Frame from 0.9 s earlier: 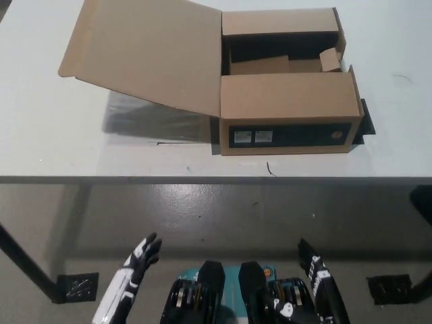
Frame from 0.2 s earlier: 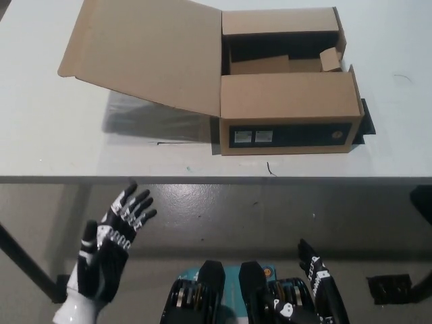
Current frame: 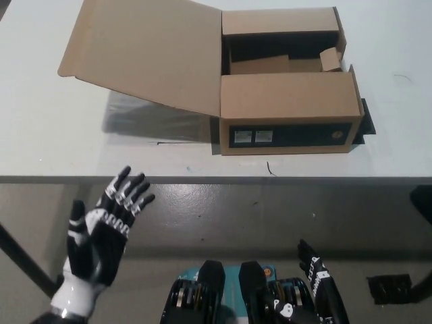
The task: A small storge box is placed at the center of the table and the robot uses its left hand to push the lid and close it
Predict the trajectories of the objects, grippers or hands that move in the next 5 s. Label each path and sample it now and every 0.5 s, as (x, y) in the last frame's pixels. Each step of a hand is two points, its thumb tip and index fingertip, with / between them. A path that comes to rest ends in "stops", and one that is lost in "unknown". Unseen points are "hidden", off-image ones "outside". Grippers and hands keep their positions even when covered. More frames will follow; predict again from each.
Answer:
brown cardboard box lid: (150, 51) (150, 51) (150, 51) (155, 46) (183, 33) (254, 39) (295, 50) (293, 60) (296, 56) stops
left robot hand: (78, 201)/(128, 167) (44, 151)/(105, 130) (32, 132)/(99, 115) (55, 89)/(121, 80) (93, 38)/(155, 47) (169, 18)/(227, 34) (210, 21)/(266, 38) (188, 57)/(250, 65) (143, 111)/(212, 103) (110, 180)/(167, 161) (113, 207)/(149, 189)
right robot hand: (266, 299)/(302, 240) (266, 299)/(302, 240) (265, 289)/(302, 231) (264, 283)/(302, 224) (263, 281)/(301, 221) (261, 280)/(298, 219) (259, 281)/(295, 219) (259, 285)/(294, 223) stops

